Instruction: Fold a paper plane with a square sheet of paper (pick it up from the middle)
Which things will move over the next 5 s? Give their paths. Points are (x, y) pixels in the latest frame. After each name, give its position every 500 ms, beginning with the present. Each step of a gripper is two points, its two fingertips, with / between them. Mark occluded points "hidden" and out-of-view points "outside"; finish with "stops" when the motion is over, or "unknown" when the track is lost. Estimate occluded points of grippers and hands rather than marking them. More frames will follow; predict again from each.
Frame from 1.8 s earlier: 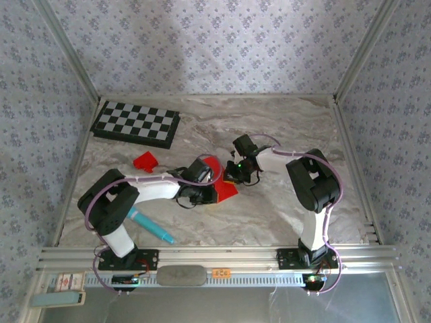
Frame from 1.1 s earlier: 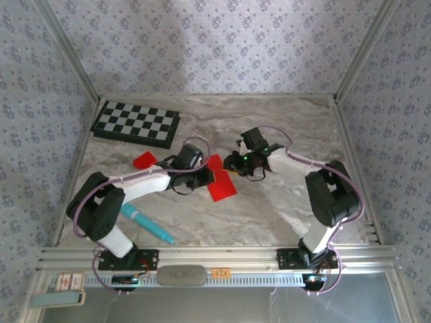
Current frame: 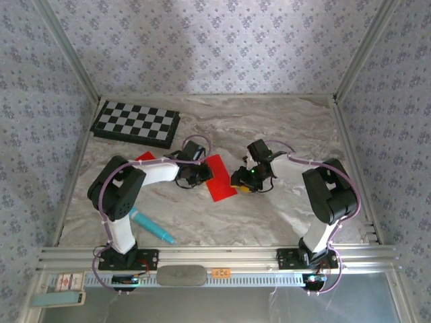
robot's left gripper: (209, 179)/(211, 178) (208, 179)/(211, 177) (209, 179)/(211, 177) (209, 179)/(211, 177) (209, 175)/(214, 171) stops
robot's right gripper: (232, 186)/(240, 189) (231, 188)/(239, 190) (230, 189)/(236, 191) (231, 185)/(235, 187) (234, 185)/(234, 185) (236, 187)/(236, 187) (227, 181)/(227, 181) (220, 177)/(221, 177) stops

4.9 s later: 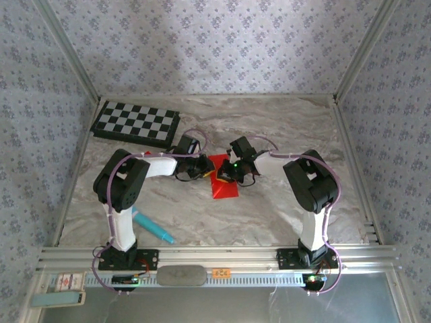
robot's left gripper: (212, 172)/(214, 170) (212, 172)/(214, 170) (212, 172)/(214, 170) (212, 172)/(214, 170) (212, 172)/(214, 170) (202, 159)/(205, 156) (204, 168)/(206, 167) (213, 178)/(213, 178) (211, 180)/(211, 180) (211, 180)/(211, 180) (215, 179)/(215, 179)

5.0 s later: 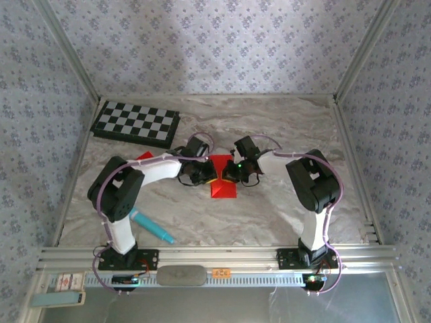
robot's left gripper: (215, 179)/(215, 179) (219, 184)/(221, 184) (219, 189)/(219, 189) (216, 192)/(217, 192) (216, 193)/(216, 193) (210, 198)/(210, 198) (217, 188)/(217, 188) (215, 192)/(215, 192) stops

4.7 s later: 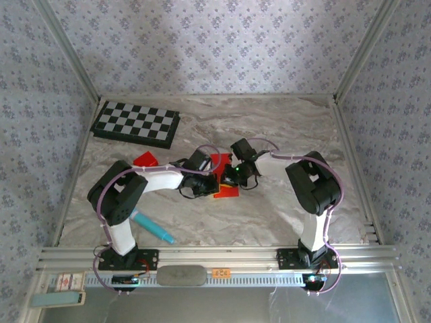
robot's left gripper: (217, 192)/(217, 192) (217, 191)/(217, 191) (218, 192)/(218, 192) (219, 191)/(219, 191) (220, 191)/(220, 190) (216, 194)/(216, 194) (211, 179)/(214, 178) (220, 172)/(222, 171) (221, 171)/(223, 170) (226, 173)/(227, 173) (220, 175)/(221, 175)
robot's right gripper: (223, 184)/(223, 184) (236, 172)/(236, 172) (240, 163)/(241, 163) (228, 178)/(228, 178) (228, 177)/(228, 177) (228, 177)/(228, 177) (228, 168)/(233, 170) (234, 169)/(241, 174) (234, 172)/(241, 176) stops

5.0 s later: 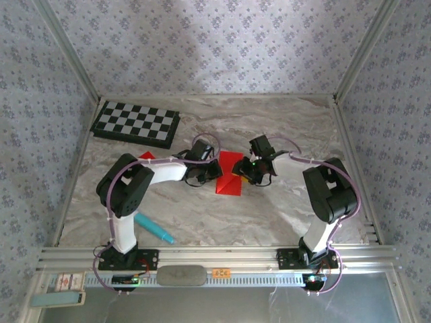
folded red paper sheet: (230, 173) (229, 172) (228, 171) (226, 165) (223, 156) (221, 150) (219, 144) (207, 144) (190, 146) (191, 160) (194, 162)
robot's left gripper: (220, 175)/(221, 175) (219, 175)/(219, 175) (218, 175)/(219, 174) (207, 172)/(212, 168) (199, 162)/(210, 149) (210, 156)/(215, 148) (213, 152)/(214, 150) (205, 156)/(205, 155) (184, 153)/(185, 153) (191, 167)/(195, 168) (196, 166)/(209, 162)
robot's right gripper: (234, 173)/(241, 178) (231, 173)/(237, 178) (225, 170)/(229, 173) (226, 172)/(227, 172) (224, 150)/(224, 150) (221, 143)/(221, 143) (222, 143)/(222, 144) (232, 146)/(238, 152) (243, 149)/(254, 155) (247, 151)/(258, 157) (244, 154)/(255, 159)

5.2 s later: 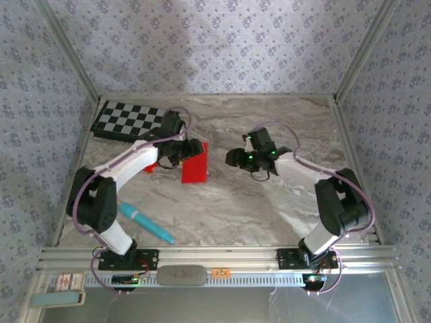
folded red paper sheet: (195, 162) (195, 162) (198, 168) (211, 176) (211, 175) (212, 175) (213, 172) (215, 169) stops
robot's left gripper: (186, 159)/(200, 152) (163, 171)/(179, 158) (165, 171)/(180, 158) (183, 178)/(195, 168) (196, 185)/(204, 178) (200, 185)/(205, 180) (206, 178)/(207, 176) (207, 176)/(207, 176) stops
robot's right gripper: (228, 161)/(238, 164) (196, 167)/(205, 168) (201, 178)/(210, 177) (214, 178)/(221, 177) (214, 178)/(220, 179) (215, 177)/(221, 178) (215, 174)/(222, 175) (220, 167)/(234, 165) (214, 190)/(226, 174) (214, 189)/(224, 175) (216, 184)/(221, 177)

